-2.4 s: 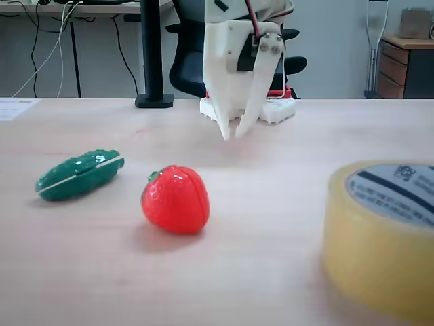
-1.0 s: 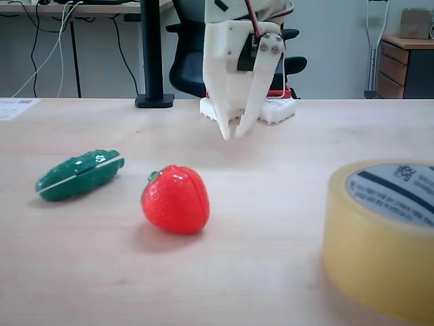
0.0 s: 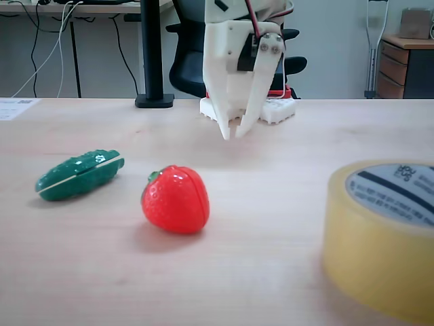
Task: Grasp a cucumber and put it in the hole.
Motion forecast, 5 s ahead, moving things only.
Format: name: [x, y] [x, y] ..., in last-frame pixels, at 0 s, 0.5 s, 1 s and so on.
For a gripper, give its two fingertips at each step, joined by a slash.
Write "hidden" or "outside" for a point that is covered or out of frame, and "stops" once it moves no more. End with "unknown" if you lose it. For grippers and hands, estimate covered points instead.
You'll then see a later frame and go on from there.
green toy cucumber: [80, 175] [80, 175] [80, 175] [80, 175] [80, 175] [80, 175] [80, 175] [80, 175] [78, 175] [68, 173] [54, 171]
gripper: [226, 136]/[227, 136] [220, 124]/[242, 126] [139, 29]/[194, 33] [28, 56]/[87, 69] [41, 123]/[93, 146] [44, 157]/[105, 183] [36, 180]/[112, 210] [31, 187]/[83, 207] [43, 176]/[80, 190] [52, 172]/[73, 180] [45, 158]/[57, 163]

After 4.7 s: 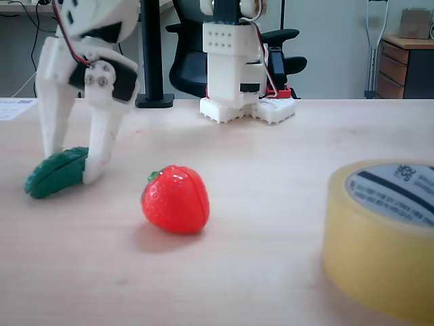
green toy cucumber: [61, 171] [49, 171] [47, 167] [54, 184] [84, 185] [101, 185] [108, 186] [106, 186] [103, 185] [100, 185] [105, 179]
gripper: [53, 171]/[70, 177] [46, 155]/[57, 159] [48, 153]/[57, 156] [48, 121]/[50, 122] [50, 105]/[74, 114] [56, 87]/[145, 116] [78, 138]/[164, 163] [78, 180]/[152, 200] [70, 192]/[120, 205] [86, 192]/[106, 196] [95, 184]/[112, 188]

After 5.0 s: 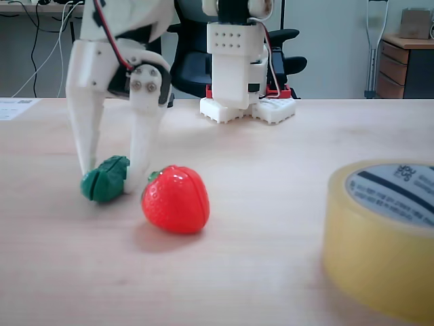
green toy cucumber: [105, 179] [106, 138] [175, 86] [251, 52] [346, 86] [385, 105] [426, 120] [406, 241] stops
gripper: [95, 184]/[112, 188] [95, 144]/[113, 148] [123, 98]/[143, 101] [227, 71]/[249, 74] [317, 114]/[338, 115] [365, 129]/[387, 130] [415, 131]/outside [424, 117]/outside [399, 43]/outside [212, 45]/[283, 55] [206, 97]/[224, 98]

